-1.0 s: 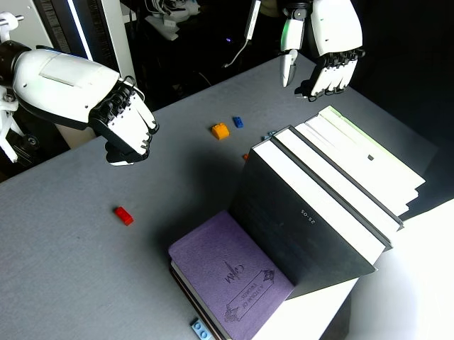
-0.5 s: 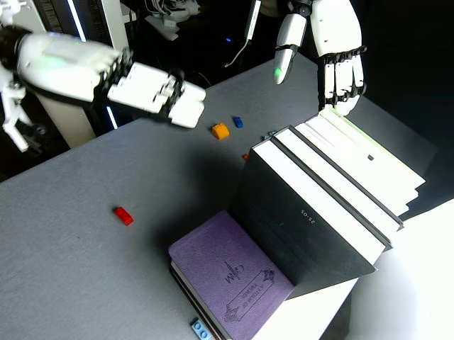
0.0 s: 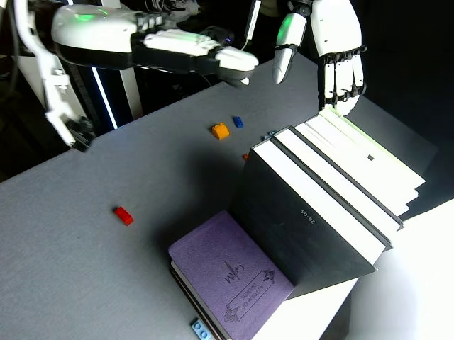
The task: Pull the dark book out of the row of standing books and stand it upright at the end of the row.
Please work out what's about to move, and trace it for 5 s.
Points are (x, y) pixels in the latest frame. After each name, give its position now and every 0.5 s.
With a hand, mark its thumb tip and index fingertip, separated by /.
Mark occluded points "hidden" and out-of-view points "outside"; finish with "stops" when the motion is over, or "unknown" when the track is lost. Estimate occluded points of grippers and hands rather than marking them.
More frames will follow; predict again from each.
dark hardcover book labeled 25-04: (307, 207) (307, 207) (307, 207) (306, 206) (293, 184) (277, 165) (263, 159) (254, 170) (245, 181) stops
left robot hand: (177, 67)/(250, 62) (223, 74)/(318, 57) (249, 101)/(338, 103) (249, 107)/(328, 111) (220, 91)/(292, 88) (193, 77)/(260, 74) (179, 80)/(239, 85) (168, 99)/(219, 111) (158, 118)/(199, 137) (148, 104)/(195, 120) (123, 96)/(177, 126)

